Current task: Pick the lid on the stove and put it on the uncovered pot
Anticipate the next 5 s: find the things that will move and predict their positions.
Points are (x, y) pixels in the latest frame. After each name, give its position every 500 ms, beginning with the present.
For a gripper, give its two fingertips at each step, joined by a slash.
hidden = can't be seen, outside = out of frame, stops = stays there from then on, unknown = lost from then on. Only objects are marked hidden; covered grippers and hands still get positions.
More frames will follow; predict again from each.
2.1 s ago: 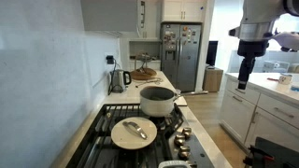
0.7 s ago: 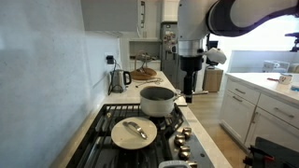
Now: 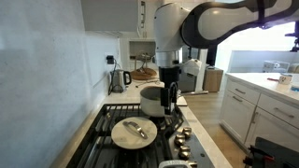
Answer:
cream pot lid with metal handle: (134, 133) (134, 133) (134, 133) (134, 133) (134, 133) (134, 133) (134, 133) (135, 132) (134, 133) (135, 130) (135, 126)
gripper: (173, 103)/(168, 114) (165, 109)/(155, 120) (160, 110)/(145, 120) (151, 115)/(135, 124) (144, 118)/(129, 128) (141, 120)/(126, 130) (138, 124)/(128, 130) (135, 126)/(131, 129) (135, 127)/(131, 129) (134, 128)/(131, 131) (135, 119)/(132, 122)

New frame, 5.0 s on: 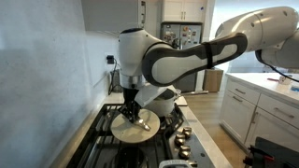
cream pot lid with metal handle: (135, 126) (136, 113) (137, 105) (141, 100) (145, 94) (150, 92) (156, 92) stops
gripper: (135, 119)/(132, 122) (136, 107)/(132, 110) (137, 99)/(133, 102) (142, 92)/(138, 94) (145, 89)/(141, 90) (150, 88)/(147, 90) (156, 88)/(153, 90) stops

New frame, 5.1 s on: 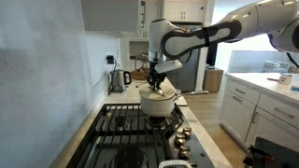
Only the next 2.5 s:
gripper: (157, 89)/(154, 90) (159, 88)/(153, 90) (162, 85)/(150, 89) (162, 81)/(150, 85) (167, 75)/(154, 80) (167, 72)/(154, 76)

